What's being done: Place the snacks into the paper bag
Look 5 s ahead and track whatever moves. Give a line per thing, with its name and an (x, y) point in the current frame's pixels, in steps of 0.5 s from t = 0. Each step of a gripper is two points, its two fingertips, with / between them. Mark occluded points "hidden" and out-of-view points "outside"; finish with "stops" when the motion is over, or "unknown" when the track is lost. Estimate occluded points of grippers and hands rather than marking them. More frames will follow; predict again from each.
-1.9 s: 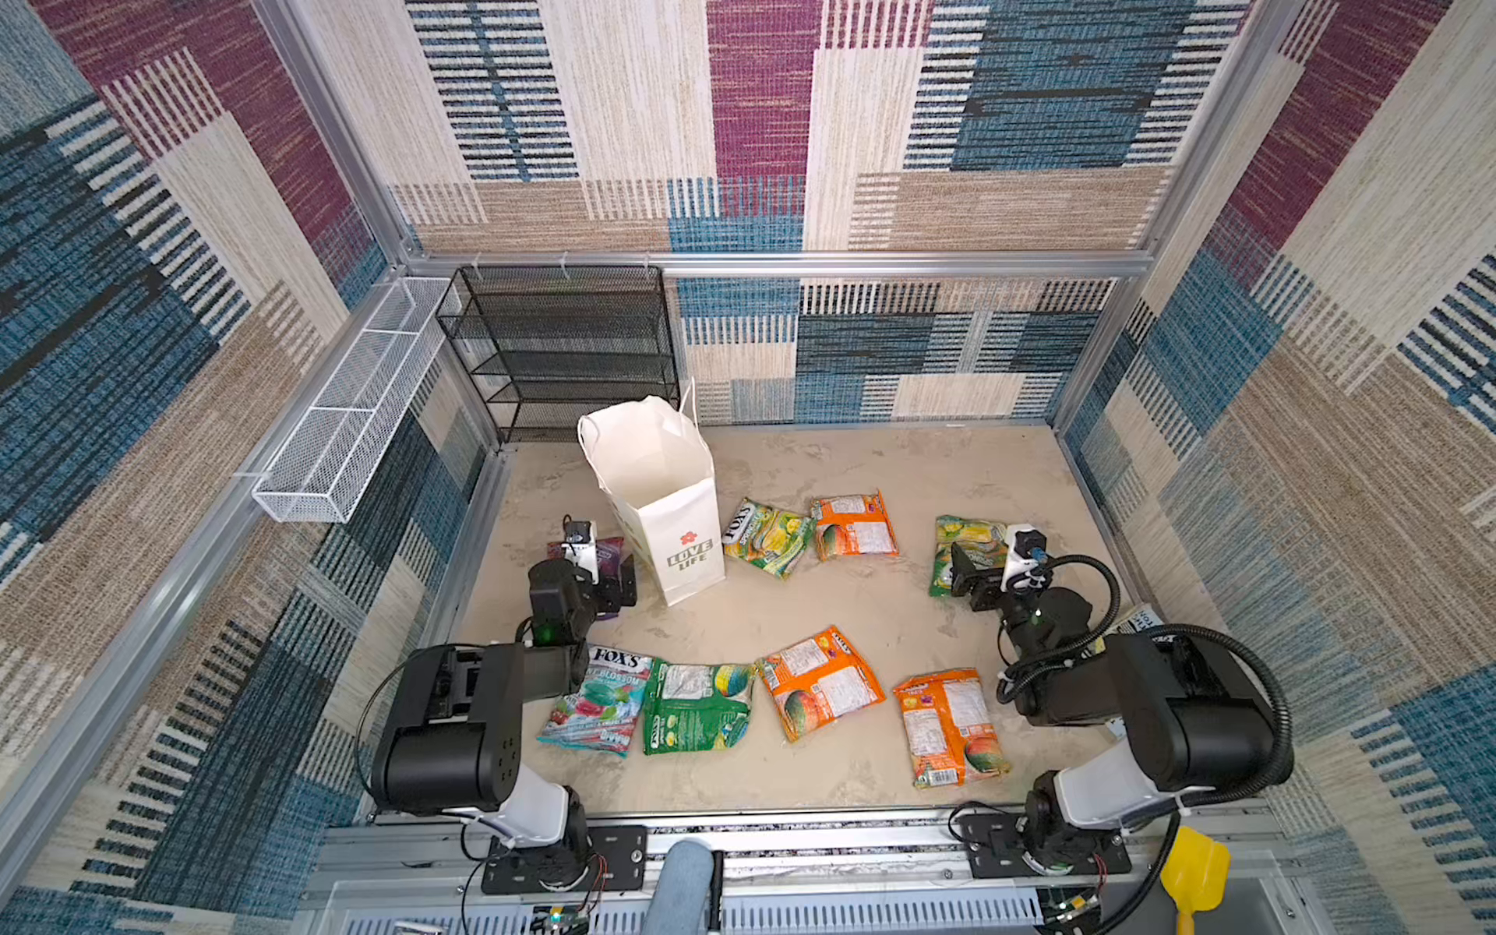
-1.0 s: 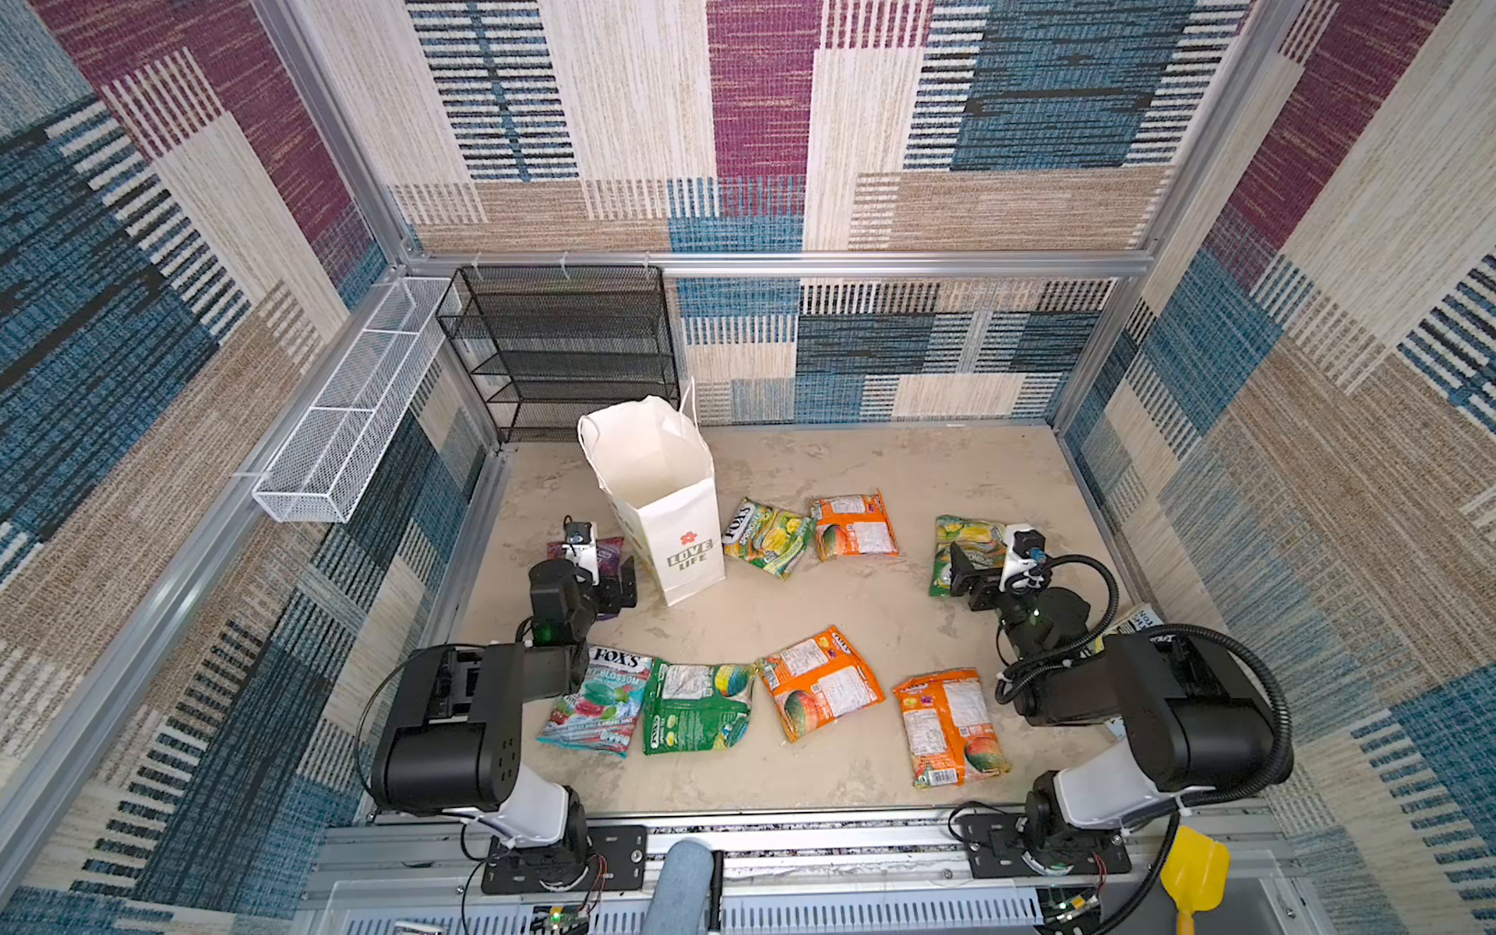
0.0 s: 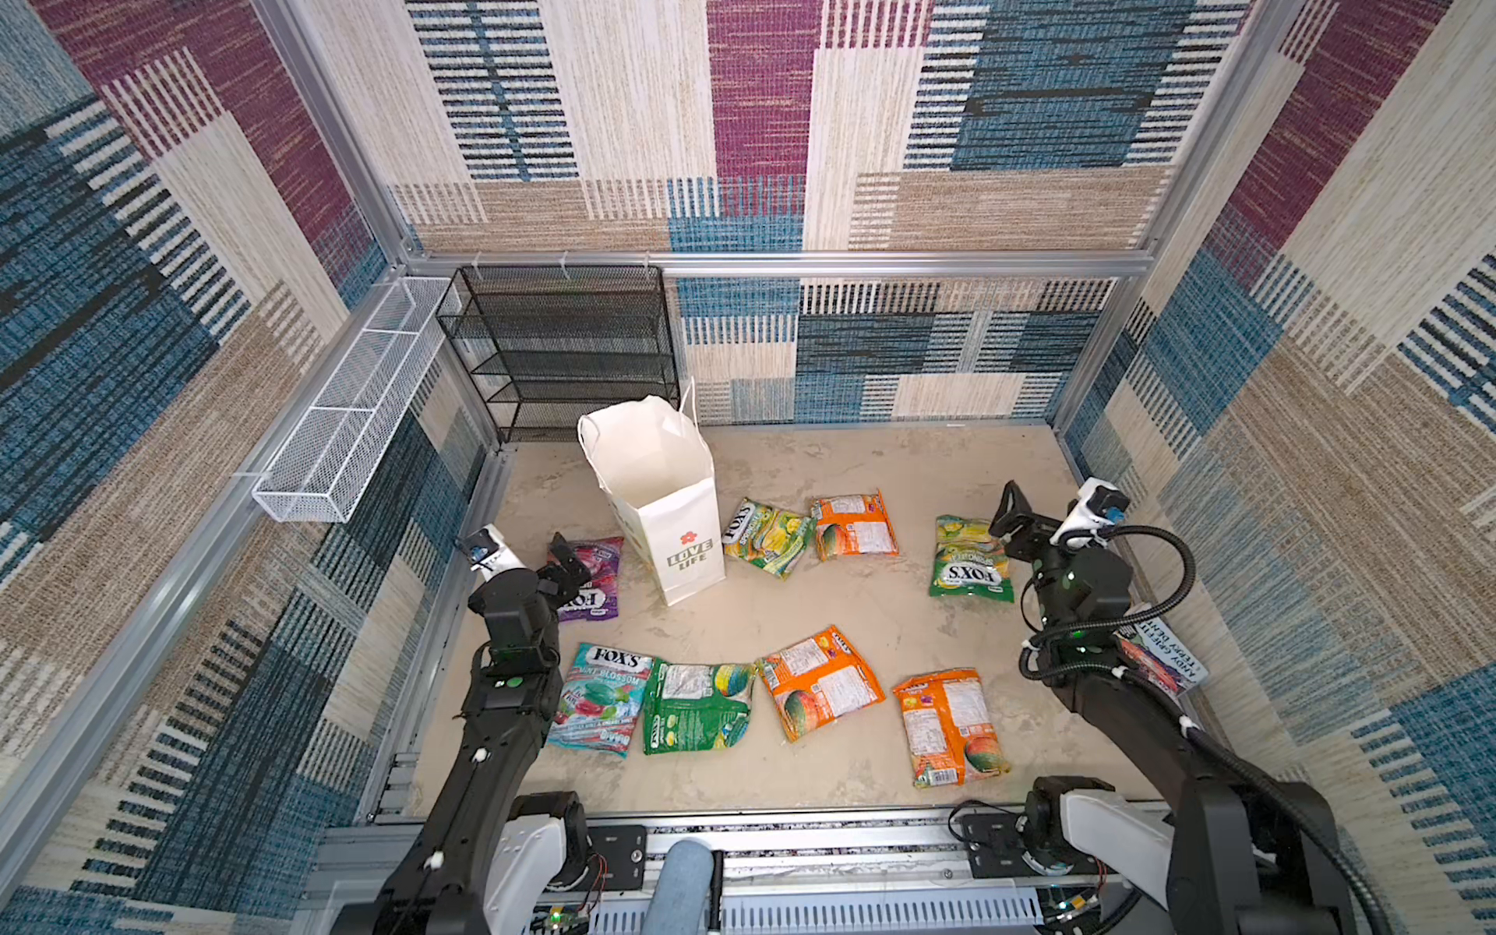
green and yellow Fox's packet: (972, 559) (972, 559) (972, 559) (966, 559) (968, 556) (981, 537) (944, 499) (826, 427) (708, 355) (699, 403) (690, 445)
robot's left gripper: (502, 571)/(558, 537) (561, 586)/(605, 550) (589, 594)/(638, 573) (573, 567)/(629, 541) (576, 526)/(639, 497) (600, 507)/(632, 490) (636, 489)/(639, 488) (662, 493)/(664, 492) (642, 507)/(644, 506) stops
robot's right gripper: (1010, 485)/(1068, 503) (1055, 514)/(1095, 564) (1002, 519)/(1041, 555) (974, 536)/(995, 554) (981, 539)/(983, 541) (994, 516)/(996, 518) (992, 486)/(995, 488) (892, 389)/(894, 389) (715, 324)/(718, 325) (689, 394)/(693, 394) (687, 414)/(691, 414)

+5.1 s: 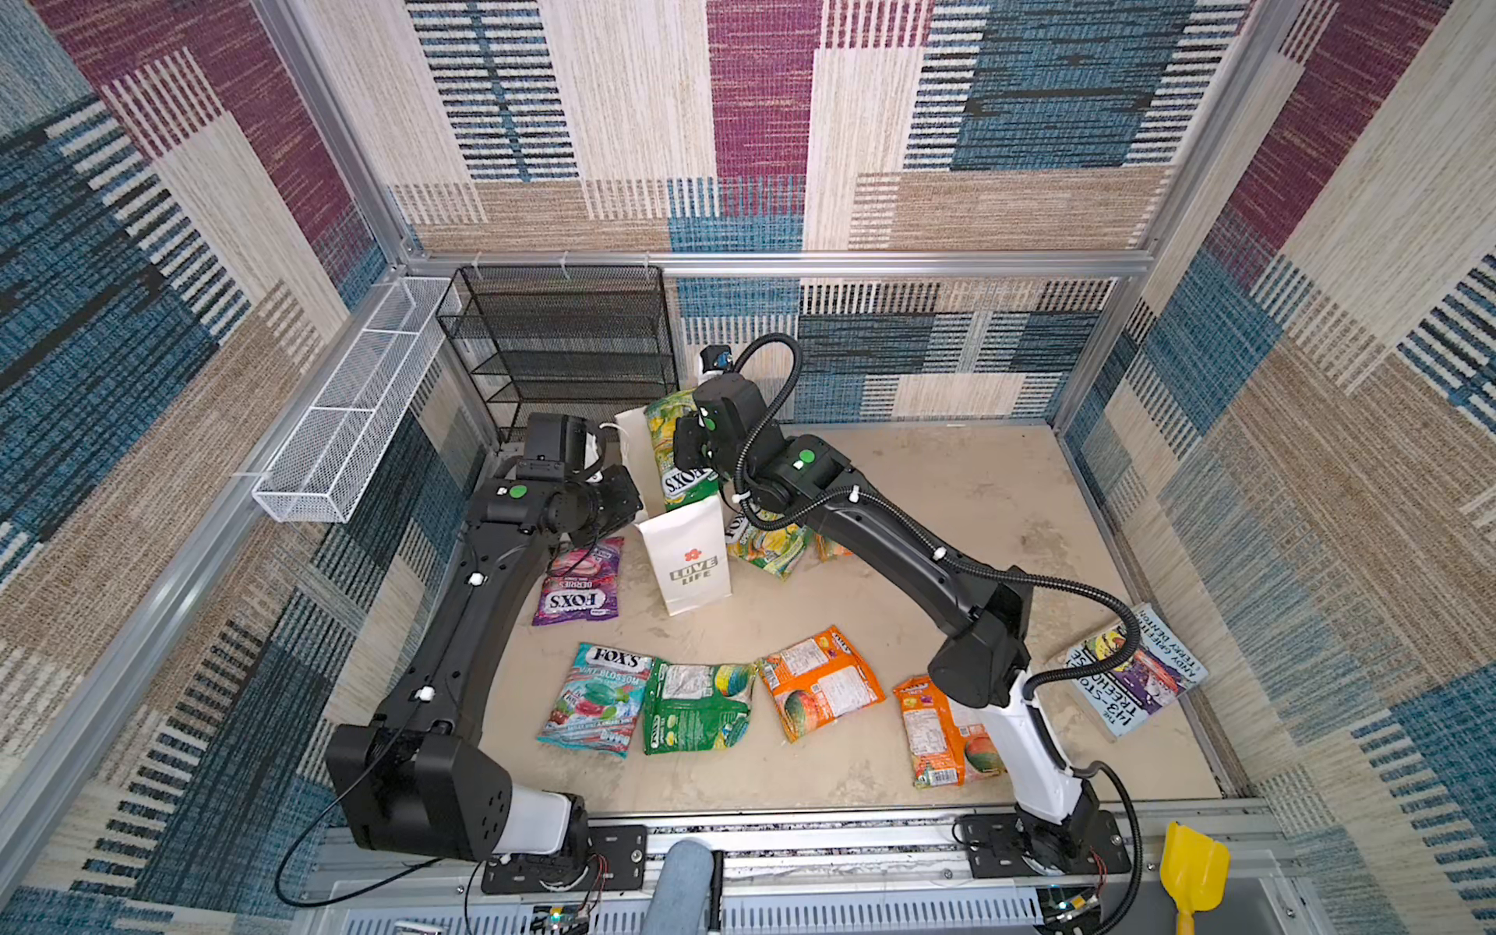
green and yellow Fox's packet: (687, 449) (680, 504) (680, 510) (680, 510) (680, 510) (680, 510) (680, 510) (680, 510) (680, 510) hidden hidden
orange snack packet: (853, 526) (853, 526) (853, 526) (853, 526) (853, 526) (852, 526) (850, 526) (854, 499) (849, 432) (770, 402) (703, 416)
robot's right gripper: (683, 421)/(687, 421) (644, 422)/(677, 417) (732, 399)/(795, 385) (902, 493)/(945, 513) (876, 505)/(905, 521) (874, 519)/(890, 528) (876, 528)/(878, 530) (886, 496)/(887, 497) (871, 428)/(872, 428) (754, 369)/(755, 368) (692, 398)/(693, 398)

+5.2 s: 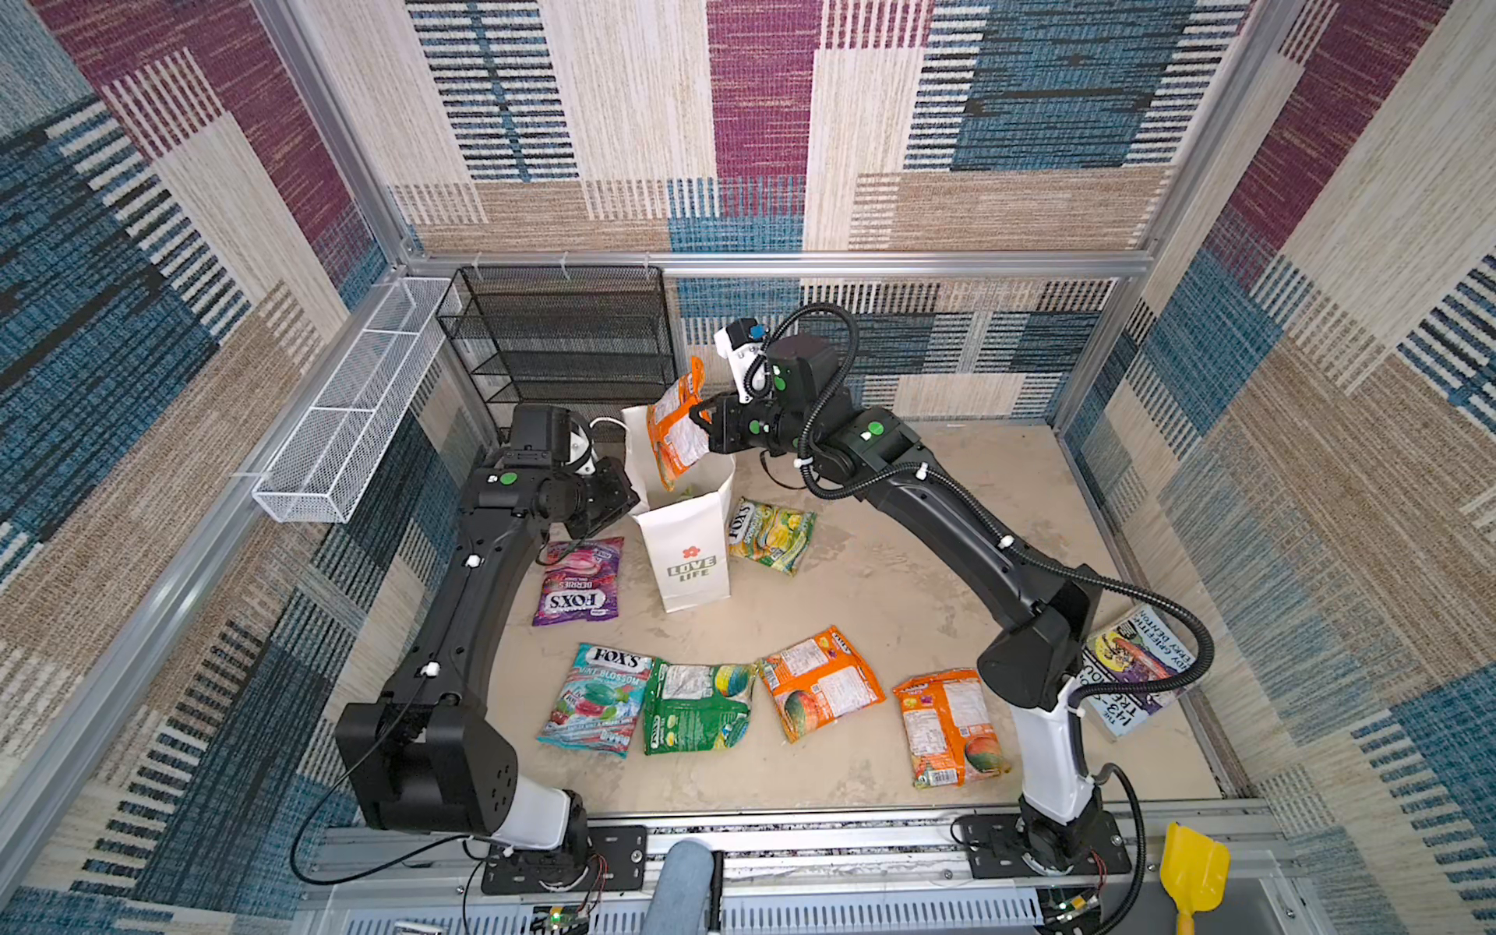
orange snack packet: (680, 421) (673, 454) hidden (680, 510) (680, 510) (680, 510) (680, 510) (680, 510) (680, 510) (680, 510) hidden
orange snack packet: (949, 727) (949, 727) (949, 727) (949, 727) (949, 727) (949, 727) (945, 723) (933, 681) (912, 601) (859, 464) (760, 409)
robot's right gripper: (689, 412)/(691, 412) (676, 446)/(677, 446) (666, 446)/(682, 442) (724, 461)/(769, 450) (857, 579)/(915, 591) (928, 695)/(986, 738) (929, 704)/(977, 743) (937, 701)/(947, 708) (919, 603)/(924, 605) (870, 463)/(874, 465) (727, 363)/(732, 364)

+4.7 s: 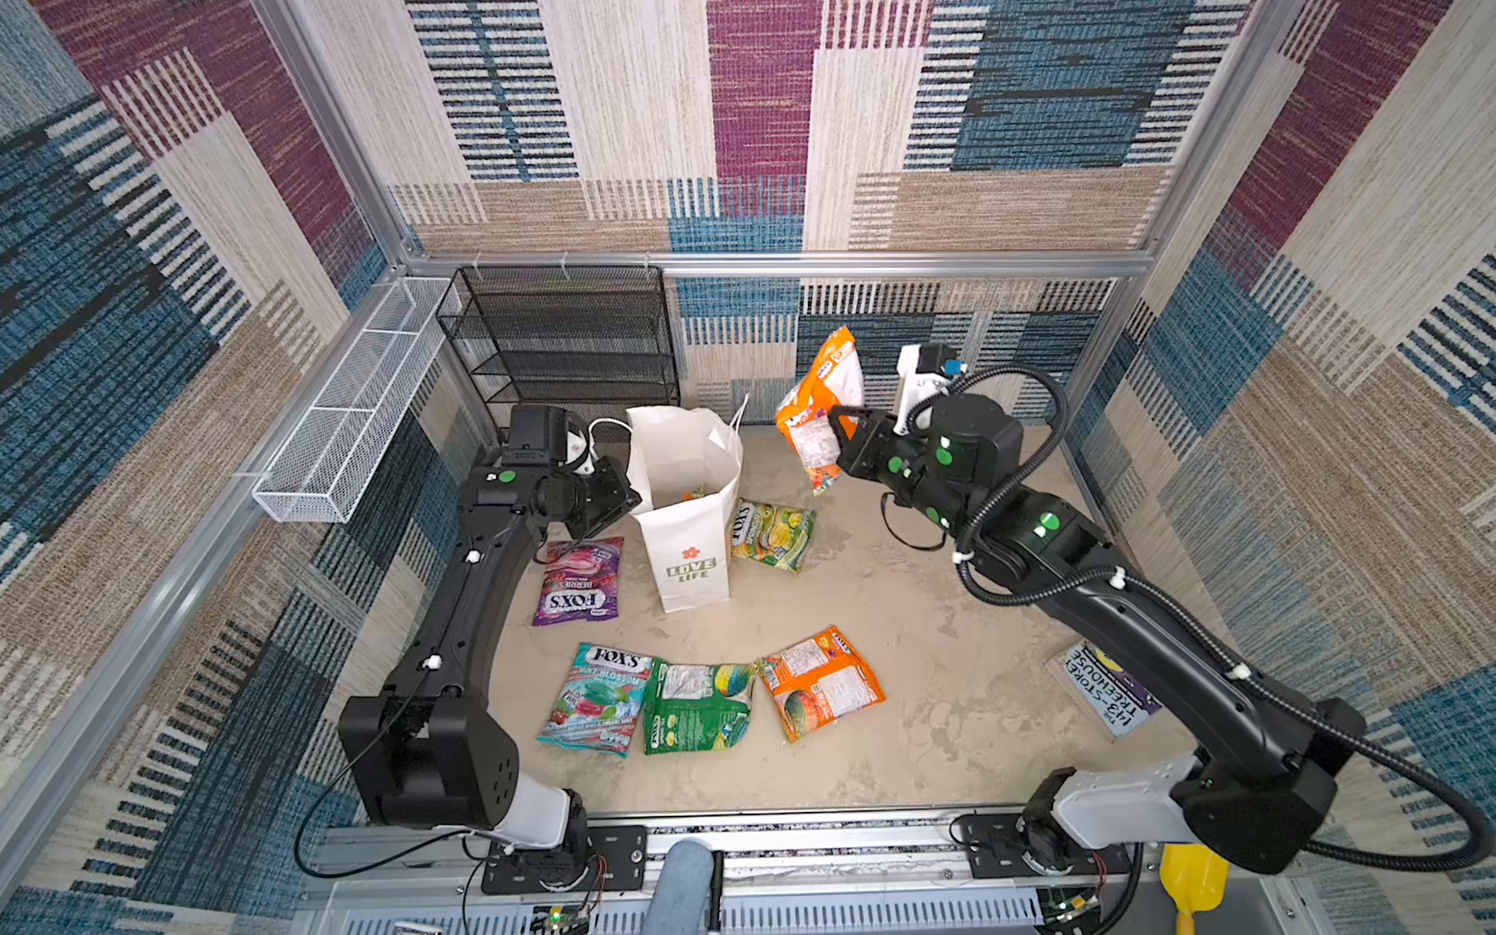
orange snack packet: (823, 409) (718, 409) (671, 451) (681, 499) stops
robot's right gripper: (830, 412)/(834, 414) (677, 359)/(683, 360) (672, 425)/(682, 426) (660, 426)/(685, 428) (694, 387)/(748, 384) (728, 420)/(738, 420) (697, 435)/(699, 435) (703, 440)/(705, 440) (693, 434)/(721, 430) (776, 402)/(832, 392) (835, 491)/(874, 498)

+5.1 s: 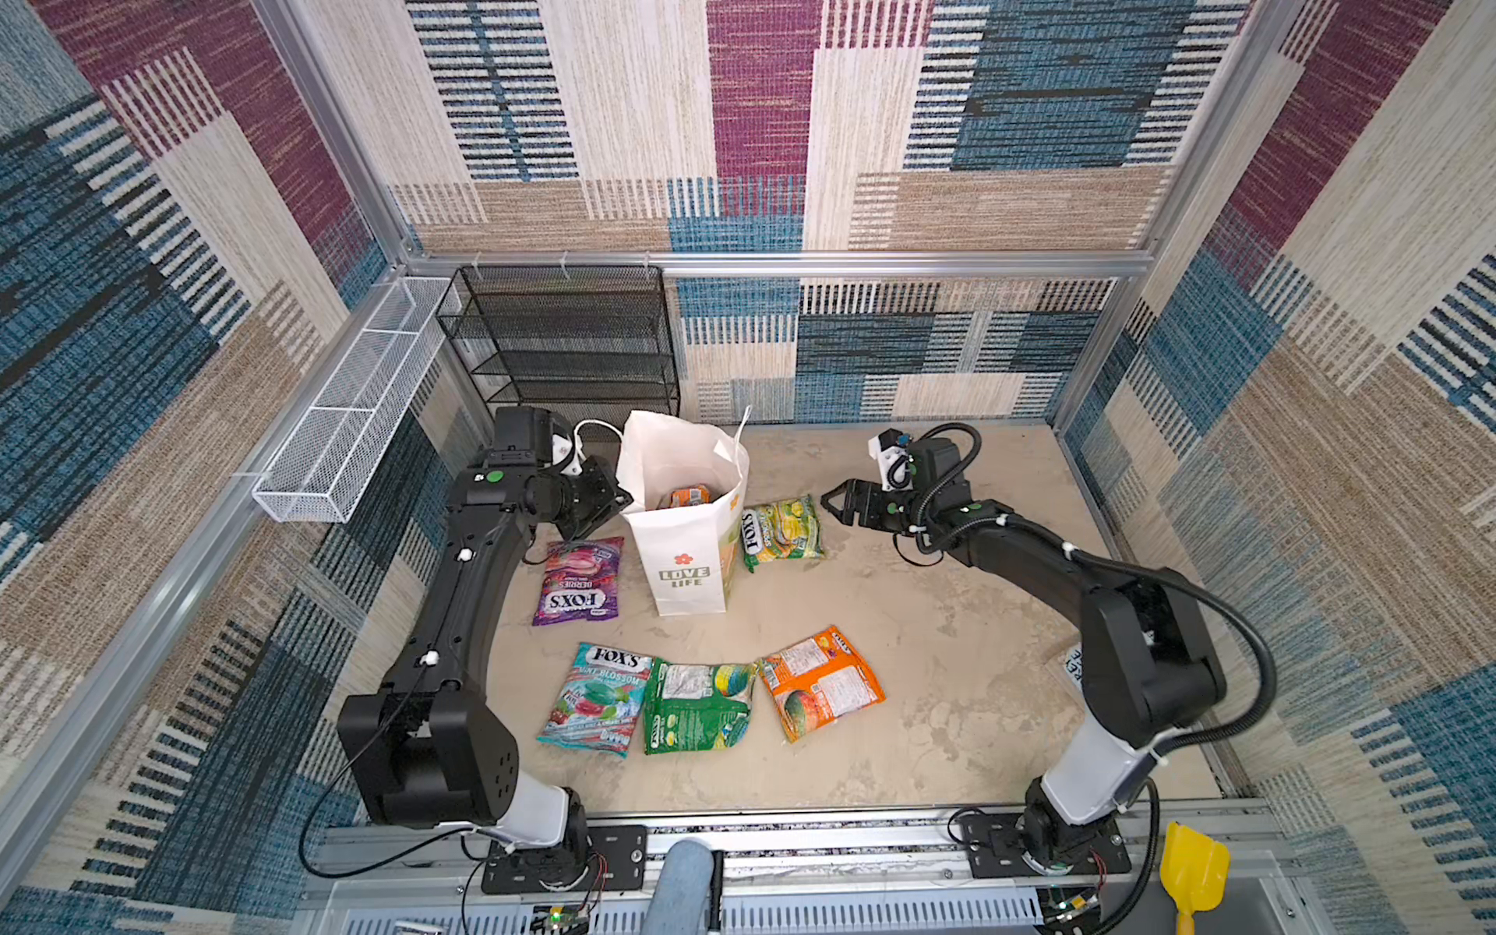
green and yellow Fox's packet: (781, 533) (780, 533) (774, 533) (776, 533) (832, 509) (844, 453) (739, 407) (668, 421) (663, 453) (687, 476) (682, 494)
robot's right gripper: (824, 499)/(858, 506) (802, 520)/(825, 528) (802, 531)/(811, 535) (808, 531)/(809, 531) (827, 494)/(827, 494) (836, 432)/(836, 432) (743, 372)/(744, 372) (670, 403)/(671, 403) (660, 428)/(661, 427) (682, 455)/(683, 455) (684, 453)/(693, 452)

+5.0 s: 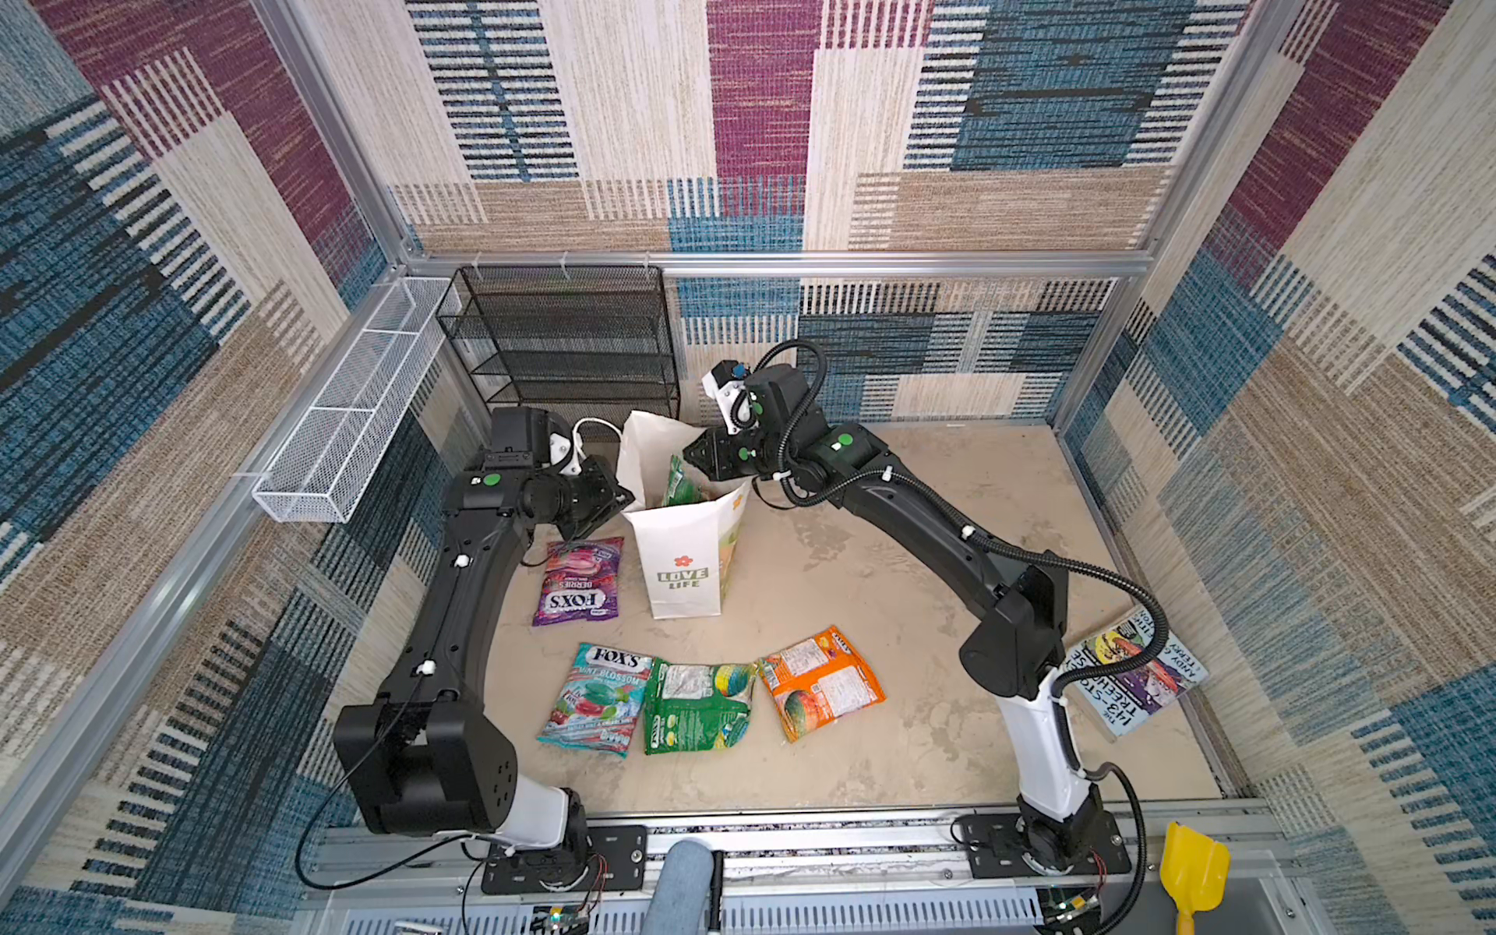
white paper bag: (682, 510) (682, 512) (682, 512) (685, 512) (742, 505) (804, 499) (816, 506) stops
orange snack packet: (687, 507) (687, 507) (687, 507) (692, 507) hidden (810, 496) (821, 504) stops
green and yellow Fox's packet: (682, 493) (673, 498) (673, 498) (675, 496) (726, 482) (787, 487) (801, 494) (809, 500) stops
robot's left gripper: (631, 498)/(632, 497) (631, 499)/(632, 497) (632, 499)/(633, 498) (633, 497)/(635, 496) (682, 482)/(683, 481) (753, 491)/(757, 490) (735, 490)/(793, 479) (601, 550)/(667, 530) (577, 642)/(604, 595) (577, 631)/(590, 592) (581, 612)/(586, 590)
robot's right gripper: (684, 454)/(693, 452) (696, 417)/(734, 409) (745, 446)/(785, 442) (734, 431)/(736, 431) (788, 401)/(789, 401) (841, 432)/(842, 432) (882, 447)/(883, 447) (880, 449)/(882, 449) (873, 456)/(874, 456) stops

